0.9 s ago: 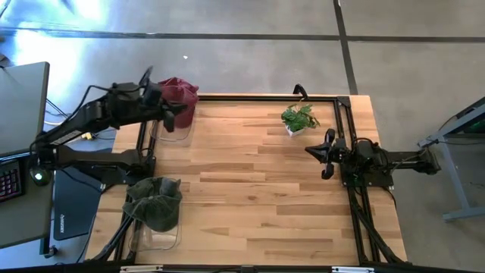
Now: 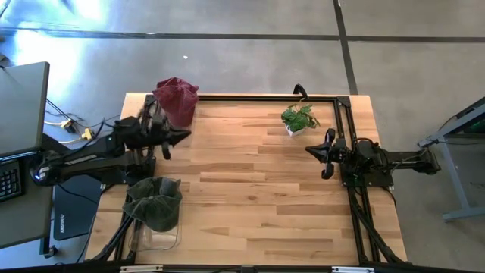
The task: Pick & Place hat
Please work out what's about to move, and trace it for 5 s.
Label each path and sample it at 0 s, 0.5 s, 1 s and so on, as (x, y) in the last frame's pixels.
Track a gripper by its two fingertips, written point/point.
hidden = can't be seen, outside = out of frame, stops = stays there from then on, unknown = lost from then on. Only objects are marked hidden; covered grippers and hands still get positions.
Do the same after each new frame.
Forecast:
robot's left gripper: (191, 130)/(191, 130) (194, 145)/(194, 145) (191, 147)/(191, 148) stops
robot's right gripper: (305, 149)/(305, 149) (305, 149)/(305, 149) (305, 149)/(305, 149) (305, 148)/(305, 148) (305, 148)/(305, 148) (305, 148)/(305, 148) (305, 148)/(305, 148) (305, 154)/(305, 154) (305, 159)/(305, 159) stops

